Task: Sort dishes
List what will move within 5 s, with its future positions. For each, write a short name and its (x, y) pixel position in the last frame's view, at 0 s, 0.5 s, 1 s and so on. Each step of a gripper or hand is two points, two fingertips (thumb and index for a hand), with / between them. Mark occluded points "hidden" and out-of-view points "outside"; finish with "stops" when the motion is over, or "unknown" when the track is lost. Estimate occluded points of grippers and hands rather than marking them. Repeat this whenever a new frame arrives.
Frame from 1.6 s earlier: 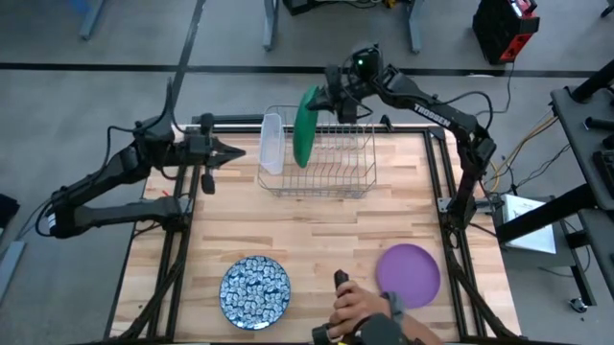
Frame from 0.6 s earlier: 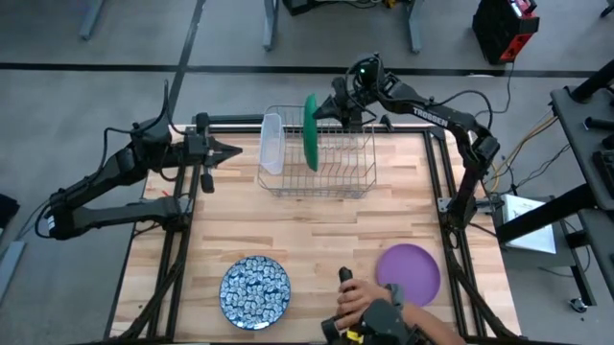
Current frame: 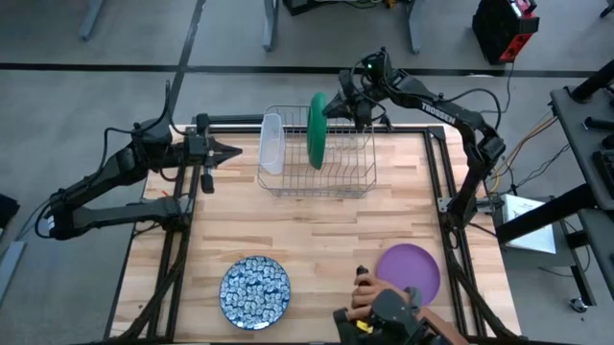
green plate: (317, 130) (322, 134) (327, 138) (327, 139) (326, 139) (323, 128) (320, 118) (317, 107) (317, 103) (323, 109) (329, 114)
left gripper: (243, 151)/(243, 149) (243, 153)/(243, 151) (244, 154)/(244, 152) (248, 155)/(248, 153) (253, 156)/(253, 154) (256, 157)/(256, 155) (256, 153)/(256, 151) (255, 148)/(255, 146) stops
right gripper: (322, 114)/(324, 111) (327, 117)/(327, 114) (332, 120)/(329, 116) (331, 122)/(328, 118) (330, 121)/(327, 117) (327, 107)/(326, 103) (330, 100)/(329, 96) (332, 92)/(331, 88) (336, 88)/(335, 84) (341, 90)/(339, 86) (345, 93)/(343, 87)
human hand: (356, 280)/(347, 315) (363, 283)/(351, 315) (370, 286)/(354, 315) (375, 286)/(356, 314) (377, 286)/(359, 312) (378, 279)/(361, 310) outside outside outside outside outside

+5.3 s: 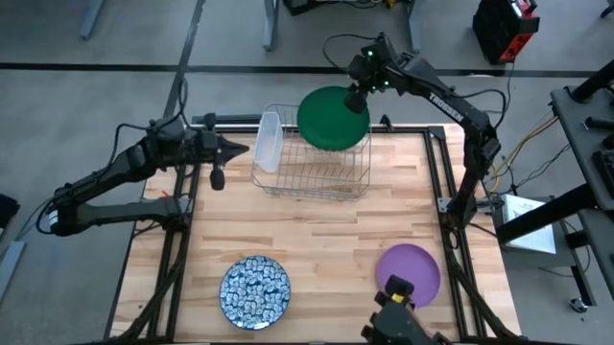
dark blue floral plate: (254, 292) (254, 292) (254, 292) (254, 292) (254, 292) (254, 292) (256, 292) (262, 291) (264, 291) (265, 288) (269, 284)
left gripper: (249, 149)/(249, 147) (248, 183)/(248, 181) (243, 214)/(244, 211) (234, 238)/(235, 235) (227, 260)/(229, 258) (229, 279)/(231, 276) (231, 283)/(233, 280) (240, 285)/(242, 282) (245, 280)/(247, 277) (246, 275)/(248, 272) (246, 261)/(247, 259)
right gripper: (348, 94)/(345, 88) (345, 127)/(342, 117) (342, 166)/(341, 150) (338, 214)/(341, 190) (332, 255)/(338, 226) (316, 271)/(322, 243) (296, 280)/(304, 258) (286, 281)/(292, 267) (283, 274)/(288, 265) (282, 263)/(284, 258) (280, 255)/(281, 251)

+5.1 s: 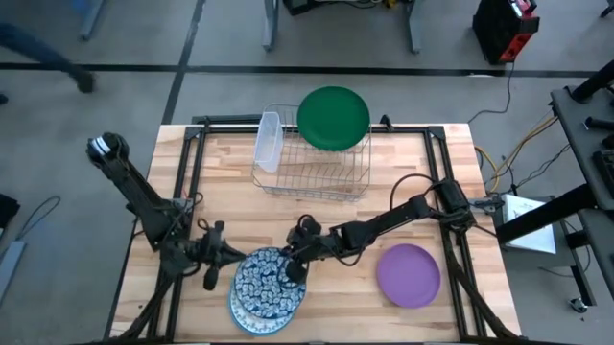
dark blue floral plate: (270, 283) (266, 274) (264, 267) (265, 264) (265, 260) (270, 249) (277, 233) (284, 217) (305, 175) (320, 146) (317, 147)
left gripper: (246, 258)/(247, 256) (247, 257)/(247, 247) (248, 255)/(247, 243) (248, 252)/(248, 243) (248, 249)/(248, 243) (247, 245)/(247, 239) (246, 242)/(246, 231) (244, 238)/(244, 223) (239, 222)/(236, 205) (235, 207)/(229, 191) (234, 201)/(227, 184)
right gripper: (280, 253)/(281, 249) (273, 245)/(273, 241) (271, 242)/(270, 237) (276, 244)/(277, 236) (282, 247)/(283, 236) (286, 239)/(288, 228) (291, 224)/(292, 215) (295, 208)/(296, 203) (316, 163)/(315, 159) (327, 134)/(324, 131) (320, 138)/(316, 137)

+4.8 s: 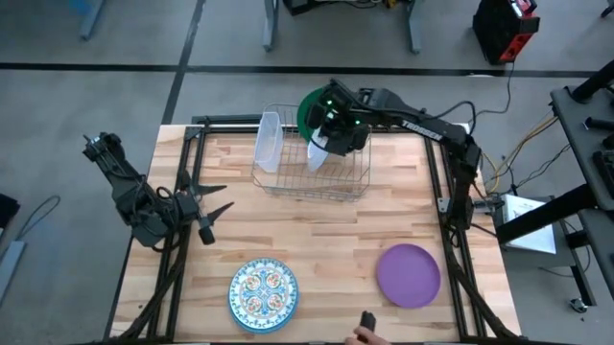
green plate: (333, 118) (333, 118) (329, 119) (324, 120) (325, 119) (326, 118) (324, 117) (319, 117) stops
dark blue floral plate: (319, 146) (316, 149) (315, 152) (314, 154) (315, 155) (317, 156) (323, 157) stops
left gripper: (234, 202)/(227, 186) (233, 198)/(225, 182) (234, 200)/(227, 184) (236, 202)/(228, 186) (236, 202)/(228, 186) (236, 202)/(228, 186) (237, 205)/(230, 188) (238, 215)/(233, 199) (238, 230)/(236, 214) (238, 248)/(237, 232) (237, 266)/(238, 252)
right gripper: (321, 136)/(318, 134) (318, 142)/(313, 141) (316, 144)/(311, 143) (315, 147)/(310, 146) (317, 145)/(312, 144) (321, 142)/(315, 140) (337, 139)/(327, 133) (349, 135)/(335, 124) (340, 154)/(330, 136) (327, 189)/(321, 168) (318, 229)/(317, 205)
human hand: (356, 330)/(345, 340) (337, 327)/(327, 339) (331, 325)/(324, 338) (325, 322)/(320, 338) (338, 324)/(334, 339) (371, 330)/(366, 343) outside outside outside outside outside

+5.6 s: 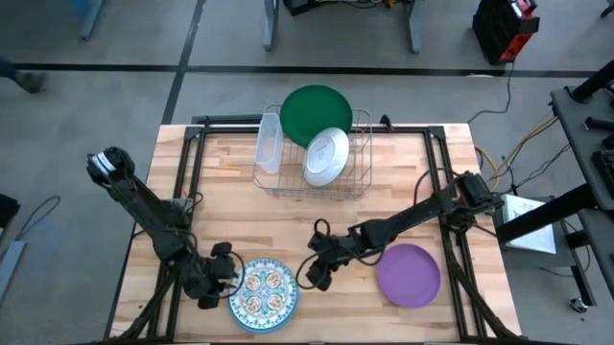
ornate multicolour patterned plate: (263, 294) (263, 294) (264, 294) (262, 298) (262, 298) (261, 302) (260, 304) (260, 302) (261, 296) (280, 275) (315, 178)
light blue plate: (263, 296) (263, 296) (263, 296) (263, 294) (263, 294) (262, 294) (262, 294) (260, 299) (256, 308) stops
left gripper: (236, 287)/(238, 275) (240, 295)/(243, 284) (241, 295)/(244, 284) (242, 287)/(244, 284) (242, 287)/(244, 284) (242, 287)/(244, 284) (243, 287)/(245, 284) (244, 287)/(246, 280) (246, 287)/(248, 275) (238, 287)/(242, 277) (251, 258)/(252, 247)
right gripper: (308, 276)/(311, 249) (297, 281)/(304, 256) (305, 282)/(311, 255) (296, 285)/(308, 258) (296, 287)/(307, 263) (285, 299)/(296, 275) (279, 300)/(288, 281) (278, 293)/(284, 281) (277, 286)/(280, 281) (295, 261)/(296, 256) (332, 168)/(333, 164)

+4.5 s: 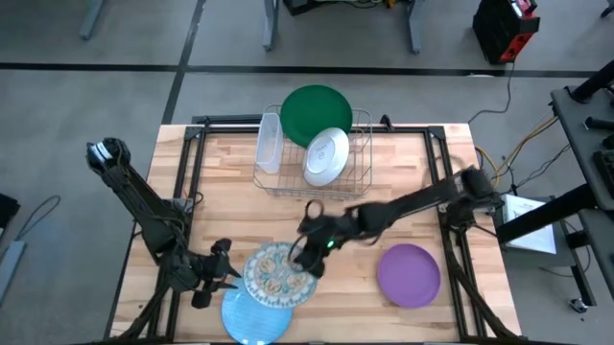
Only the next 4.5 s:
ornate multicolour patterned plate: (280, 275) (315, 178) (324, 164) (333, 150) (343, 141) (354, 140) (366, 138) (372, 146) (371, 155) (367, 156)
light blue plate: (256, 308) (256, 308) (256, 308) (256, 308) (256, 301) (256, 285) (255, 269) (255, 260) stops
left gripper: (238, 287)/(242, 277) (251, 258)/(252, 247) (252, 267)/(254, 259) (252, 275)/(255, 272) (252, 274)/(256, 272) (251, 258)/(254, 255) (250, 242)/(253, 238) (253, 217)/(254, 213) (256, 195)/(255, 192) (255, 190)/(254, 187)
right gripper: (295, 261)/(296, 256) (332, 168)/(333, 164) (338, 154)/(339, 150) (344, 140)/(345, 136) (352, 132)/(353, 128) (361, 132)/(361, 128) (371, 133)/(369, 129) (375, 143)/(373, 139) (371, 147)/(368, 145) (365, 143)/(361, 141)

